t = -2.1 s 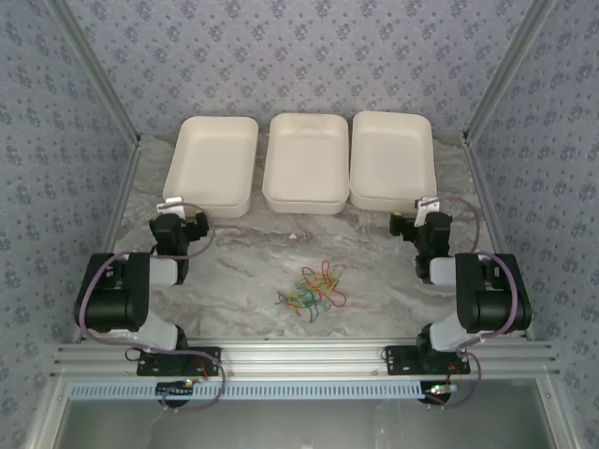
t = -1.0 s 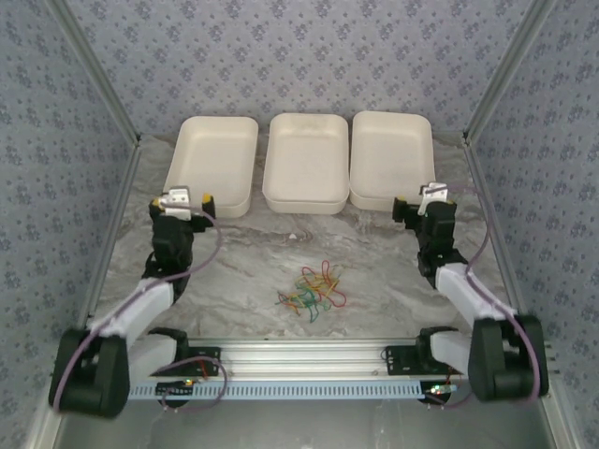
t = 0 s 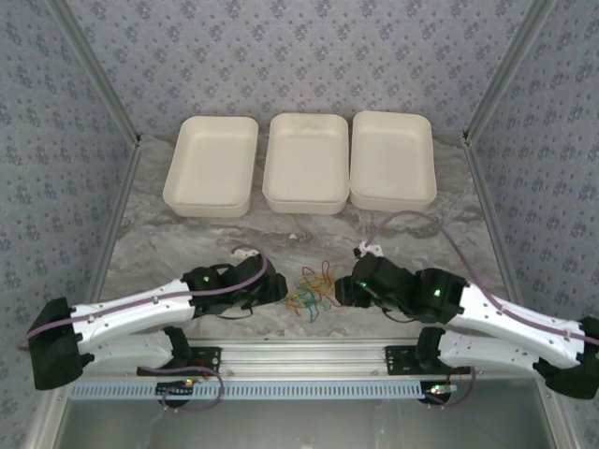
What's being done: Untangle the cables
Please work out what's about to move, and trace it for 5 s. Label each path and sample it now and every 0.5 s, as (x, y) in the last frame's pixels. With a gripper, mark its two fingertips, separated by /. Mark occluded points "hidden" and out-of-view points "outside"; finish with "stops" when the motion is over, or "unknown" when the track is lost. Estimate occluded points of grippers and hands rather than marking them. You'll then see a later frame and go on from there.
short red cable: (298, 297) (300, 288) (303, 279) (305, 270) (306, 262) (307, 254) (306, 253) (298, 252) (289, 250) (279, 249) (281, 252)
long yellow-green cable: (312, 292) (313, 288) (314, 285) (314, 282) (314, 281) (313, 280) (313, 280) (314, 280) (317, 281) stops
yellow cable with green stripe: (312, 287) (312, 282) (313, 277) (314, 271) (312, 267) (310, 263) (311, 263) (317, 256) (325, 248) (333, 239) (334, 237)
green cable: (309, 301) (308, 295) (306, 288) (305, 282) (306, 276) (307, 270) (306, 268) (316, 261) (327, 252) (339, 244) (341, 240)
long red cable: (324, 284) (326, 282) (328, 281) (329, 279) (325, 276) (321, 274) (319, 275) (334, 273) (352, 269) (370, 266) hidden
orange cable: (324, 283) (324, 281) (324, 279) (325, 278) (322, 277) (320, 277) (320, 276) (333, 272) (349, 266) (366, 261) hidden
robot's left gripper: (261, 291)/(281, 286) (273, 299)/(287, 291) (286, 295)/(287, 294) (300, 256)/(301, 256) (307, 236)/(308, 236) (306, 237)/(307, 237) (304, 235)/(304, 235) (304, 235)/(304, 235) (252, 232)/(253, 231) (254, 234)/(254, 233) (264, 237)/(264, 237)
robot's right gripper: (339, 286)/(359, 284) (322, 303)/(341, 301) (324, 295)/(340, 297) (335, 280)/(350, 283) (322, 254)/(337, 252) (317, 253)/(332, 251) (325, 259)/(341, 260) (322, 256)/(323, 256) (370, 232)/(370, 232) (363, 239)/(377, 246) (307, 254)/(326, 254)

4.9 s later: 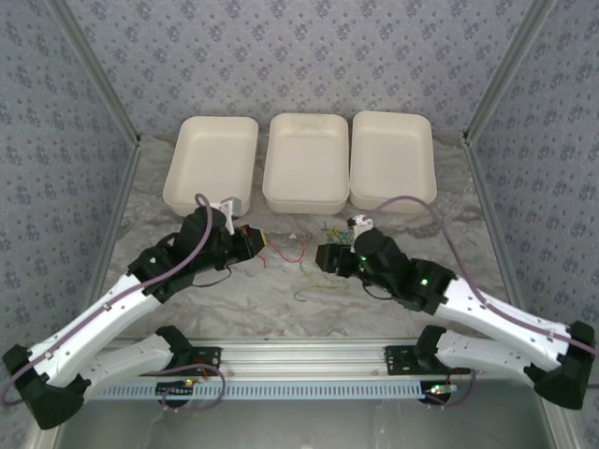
short red cable: (282, 253) (278, 251) (280, 251) (285, 257) (287, 260) (286, 262) (290, 255) (300, 253) (272, 212) (222, 174) (221, 184)
robot's left gripper: (263, 238)/(263, 238) (265, 237)/(265, 237) (264, 240)/(265, 240) (267, 242)/(268, 242) (271, 245)/(271, 245) (270, 245)/(271, 245) (274, 250)/(274, 250) (304, 264)/(305, 264) (258, 223)/(259, 222) (202, 179)/(202, 178) (209, 190)/(223, 170)
robot's right gripper: (319, 250)/(336, 250) (295, 247)/(311, 247) (299, 247)/(317, 248) (295, 250)/(315, 251) (298, 241)/(304, 241) (298, 248)/(311, 248) (313, 231)/(313, 231) (328, 190)/(329, 190) (329, 171)/(351, 178) (342, 206)/(364, 210) (337, 246)/(359, 248)

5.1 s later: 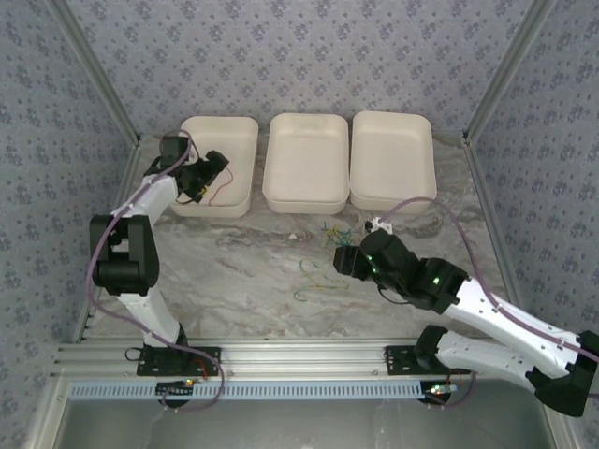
long yellow-green cable: (319, 283) (319, 283) (319, 283) (319, 283) (318, 281) (318, 268) (340, 228) (349, 226) (342, 244) (337, 249) (336, 250)
robot's left gripper: (207, 188)/(224, 165) (245, 225)/(260, 215) (289, 292)/(311, 289) (281, 299)/(307, 303) (286, 299)/(304, 302) (293, 298)/(295, 298) (288, 292)/(289, 292) (280, 281)/(296, 280) (289, 261)/(305, 241) (311, 256)/(317, 241) (308, 253)/(308, 252)
robot's right gripper: (339, 254)/(360, 257) (341, 265)/(359, 267) (327, 262)/(343, 261) (310, 254)/(327, 251) (303, 264)/(318, 259) (313, 263)/(316, 261) (355, 208)/(356, 208) (368, 201)/(368, 201) (352, 230)/(353, 230) (344, 233)/(344, 233) (352, 230)/(352, 230)

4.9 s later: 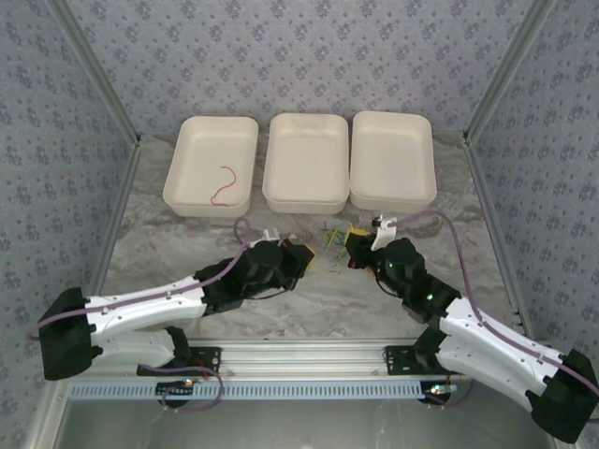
long yellow-green cable: (336, 250) (339, 249) (345, 248) (345, 251) (340, 262) (333, 268) (331, 269) (331, 268) (329, 267) (328, 266) (326, 234)
robot's left gripper: (314, 254)/(314, 253) (289, 266)/(290, 266) (288, 282)/(288, 282) (283, 290)/(294, 278) (276, 248)/(290, 239) (309, 240)/(328, 243) (304, 228)/(321, 232) (301, 227)/(317, 227) (305, 243)/(322, 245) (310, 228)/(320, 229) (306, 194)/(306, 194)
robot's right gripper: (348, 232)/(349, 232) (376, 219)/(376, 219) (386, 218)/(386, 218) (380, 214)/(380, 214) (357, 218)/(357, 218) (342, 218)/(342, 218) (335, 218)/(336, 218) (337, 216)/(338, 216) (337, 209)/(337, 209) (332, 213)/(332, 213) (321, 222)/(321, 221)

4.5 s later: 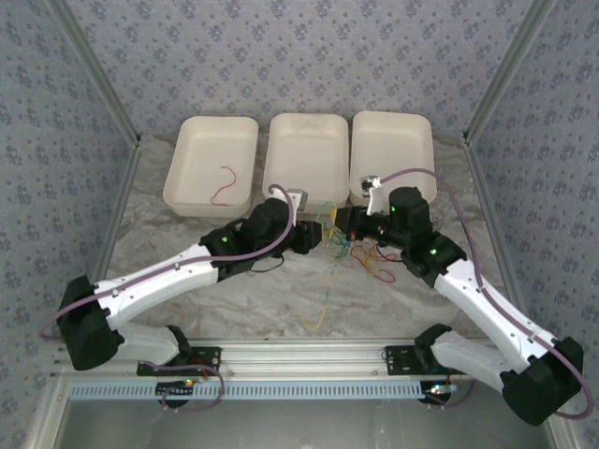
long yellow-green cable: (328, 266) (326, 234) (325, 202) (324, 170) (311, 173) stops
yellow cable with green stripe: (334, 237) (334, 237) (334, 237) (334, 237) (334, 237) (334, 237) (334, 237) (334, 237) hidden (323, 211) (312, 232)
green cable: (341, 240) (341, 240) (341, 240) (341, 240) (341, 240) (341, 240) (341, 240) (341, 240) hidden (325, 220) (317, 240)
long red cable: (373, 264) (373, 264) (373, 264) (373, 264) (373, 264) (373, 264) (373, 264) (374, 264) (370, 261) (344, 247) (331, 246)
orange cable: (369, 258) (369, 258) (369, 258) (369, 258) (369, 258) (369, 258) (369, 258) (369, 259) (366, 259) (346, 247) (332, 250)
robot's left gripper: (310, 227)/(320, 229) (306, 193)/(306, 193) (275, 162)/(300, 169) (234, 232)/(260, 232) (234, 252)/(257, 250) (247, 254)/(268, 252) (269, 271)/(285, 269) (274, 272)/(288, 270) (275, 273)/(290, 270) (271, 264)/(292, 257) (284, 234)/(300, 232)
robot's right gripper: (332, 213)/(332, 213) (321, 222)/(321, 222) (320, 209)/(320, 208) (341, 137)/(341, 137) (328, 132)/(339, 139) (347, 148)/(360, 153) (339, 244)/(358, 244) (340, 244)/(355, 242) (345, 231)/(346, 231) (336, 224)/(336, 223) (325, 243)/(326, 243)

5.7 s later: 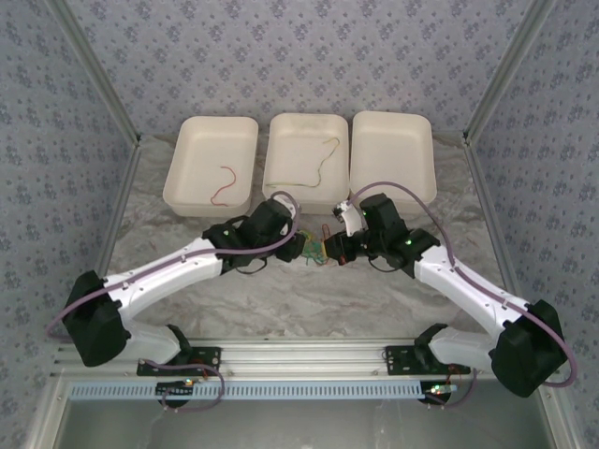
yellow cable with green stripe: (309, 240) (295, 232) (251, 220) (267, 227) (280, 233) (287, 235) (290, 232) (291, 229) (285, 228) (281, 230) (281, 232)
green cable: (314, 248) (316, 239) (354, 218) (362, 239) (367, 252) hidden (367, 252) hidden (367, 252) hidden hidden
robot's left gripper: (285, 236)/(300, 241) (279, 227)/(279, 227) (241, 217)/(241, 217) (262, 229)/(262, 229) (277, 230)/(277, 230) (280, 231)/(281, 231) (281, 230)/(281, 230) (281, 229)/(281, 229) (265, 225)/(266, 225) (262, 230)/(262, 230) (264, 230)/(265, 230)
robot's right gripper: (323, 247)/(323, 247) (338, 236)/(339, 236) (367, 222)/(368, 222) (366, 239)/(379, 241) (328, 233)/(335, 237) (300, 241)/(306, 248) (284, 243)/(290, 253) (293, 244)/(293, 245) (343, 239)/(344, 239) (341, 225)/(345, 230) (296, 251)/(305, 262)

